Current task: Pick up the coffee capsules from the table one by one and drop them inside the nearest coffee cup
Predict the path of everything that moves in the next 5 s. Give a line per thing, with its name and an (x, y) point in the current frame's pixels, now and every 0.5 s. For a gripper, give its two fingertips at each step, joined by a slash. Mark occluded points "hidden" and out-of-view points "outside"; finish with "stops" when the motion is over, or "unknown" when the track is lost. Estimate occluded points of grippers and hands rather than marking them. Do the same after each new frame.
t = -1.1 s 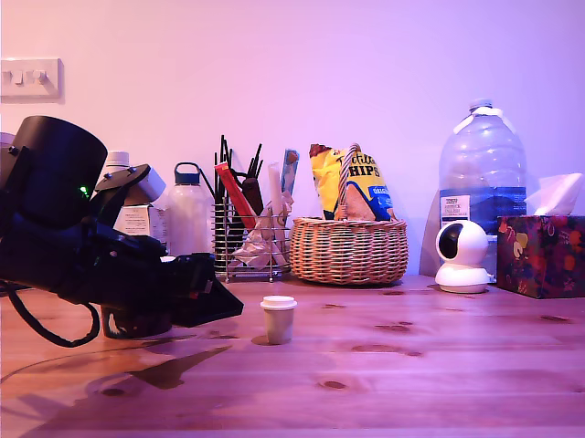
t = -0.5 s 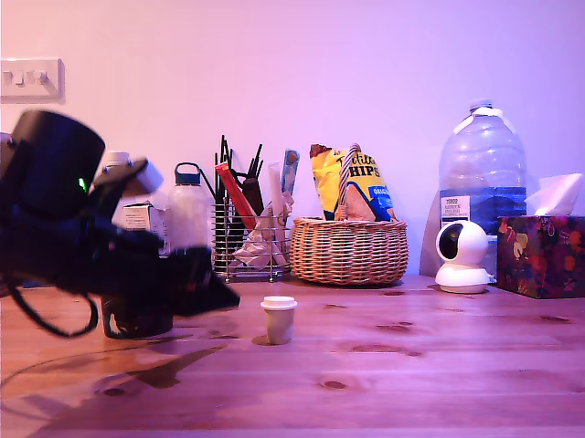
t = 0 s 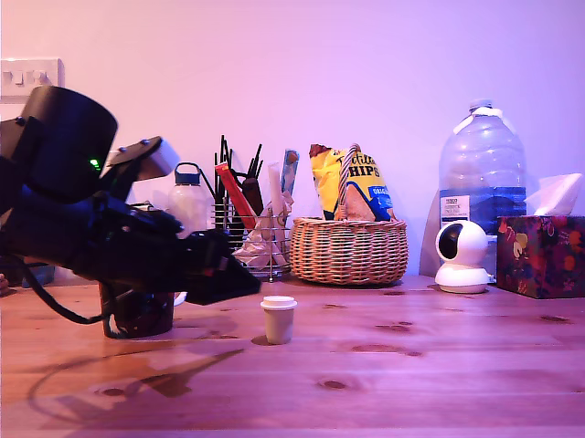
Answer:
small white coffee capsule: (279, 319) (279, 319) (279, 319) (279, 319) (283, 320) (285, 320) (257, 284) (230, 247) (190, 215) (131, 188) (123, 191)
gripper: (228, 291)/(262, 294) (227, 299)/(261, 302) (229, 318)/(263, 323) (247, 320)/(281, 325) (284, 336)/(319, 343) (287, 338)/(312, 343) (287, 339)/(302, 342) (246, 287)/(261, 287) (193, 234)/(208, 231) (123, 204)/(139, 201) (122, 201)/(137, 197)

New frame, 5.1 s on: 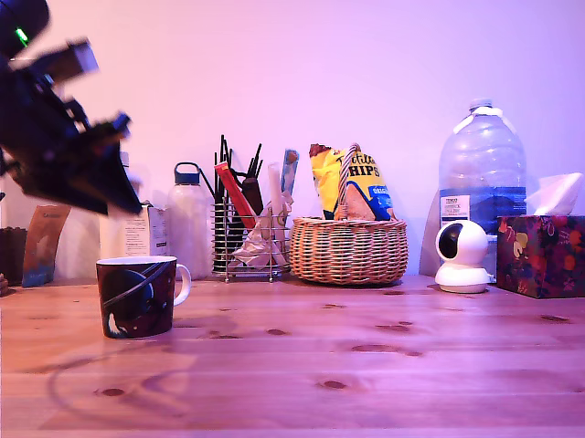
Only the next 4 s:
small white coffee capsule: (123, 193) (133, 200) (129, 245) (128, 248) (125, 258) hidden hidden hidden hidden
gripper: (120, 211)/(136, 207) (134, 212)/(150, 209) (124, 265)/(141, 263) (123, 266)/(139, 264) (115, 263)/(147, 259) (115, 180)/(144, 173) (94, 83)/(94, 83) (40, 164)/(41, 164) outside

